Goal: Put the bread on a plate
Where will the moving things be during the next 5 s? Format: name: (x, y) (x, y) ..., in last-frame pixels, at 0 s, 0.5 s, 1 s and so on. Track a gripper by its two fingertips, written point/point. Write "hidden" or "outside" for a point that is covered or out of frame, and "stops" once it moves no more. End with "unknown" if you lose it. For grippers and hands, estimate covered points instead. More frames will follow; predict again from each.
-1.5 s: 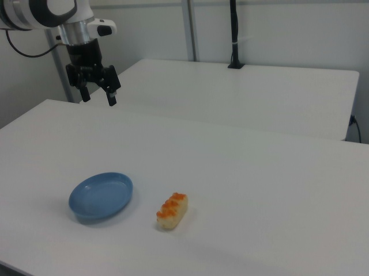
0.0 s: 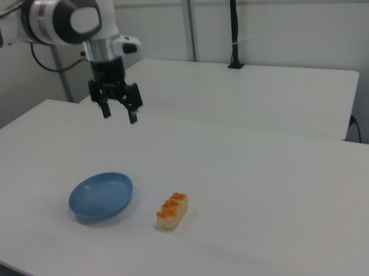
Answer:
bread with orange top: (172, 211) (172, 211) (172, 211) (172, 211) (157, 197) (117, 187) (106, 189) stops
gripper: (134, 123)/(110, 119) (162, 175)/(139, 167) (189, 213)/(165, 204) (185, 216)/(167, 210) (169, 202)/(156, 198) (120, 182)/(107, 180) (113, 192)/(101, 189) (115, 193)/(100, 189) (115, 169)/(95, 163) (112, 123)/(92, 118) (121, 112)/(98, 108)

